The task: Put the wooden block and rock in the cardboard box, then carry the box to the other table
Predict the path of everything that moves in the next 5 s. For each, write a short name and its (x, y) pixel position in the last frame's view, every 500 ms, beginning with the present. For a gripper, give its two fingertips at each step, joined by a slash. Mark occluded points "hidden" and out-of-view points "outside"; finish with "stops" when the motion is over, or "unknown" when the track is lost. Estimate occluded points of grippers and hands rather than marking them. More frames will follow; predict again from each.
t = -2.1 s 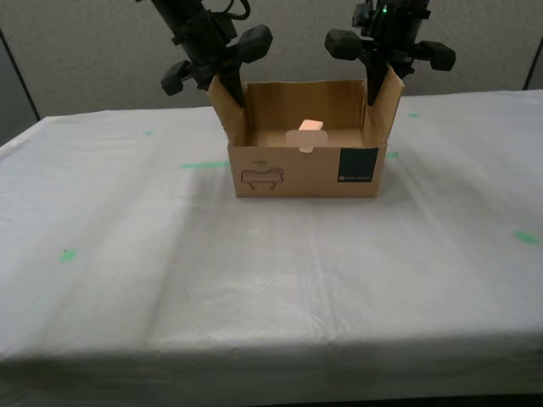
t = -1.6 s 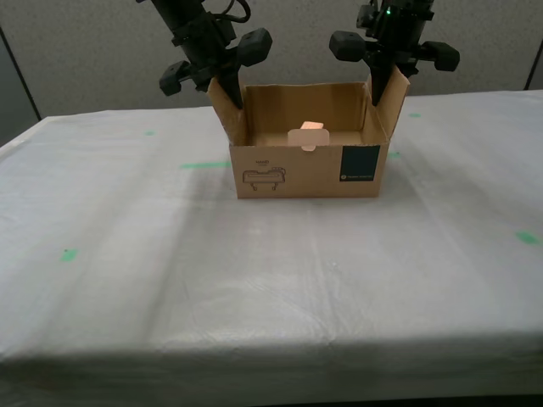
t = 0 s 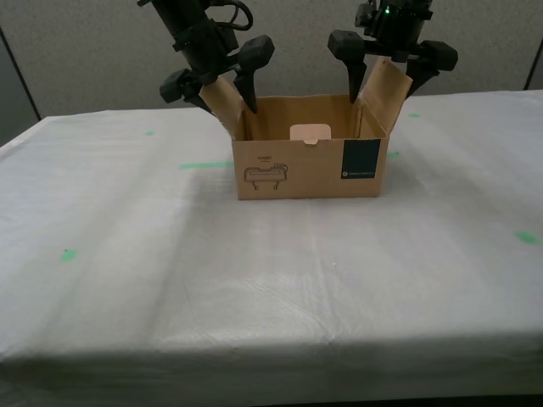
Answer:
left gripper: (225, 121)/(255, 112) (219, 125)/(259, 113) (209, 98)/(256, 85) outside outside outside outside outside outside outside outside
right gripper: (353, 102)/(399, 105) (351, 102)/(401, 105) (361, 64)/(411, 69) outside outside outside outside outside outside outside outside

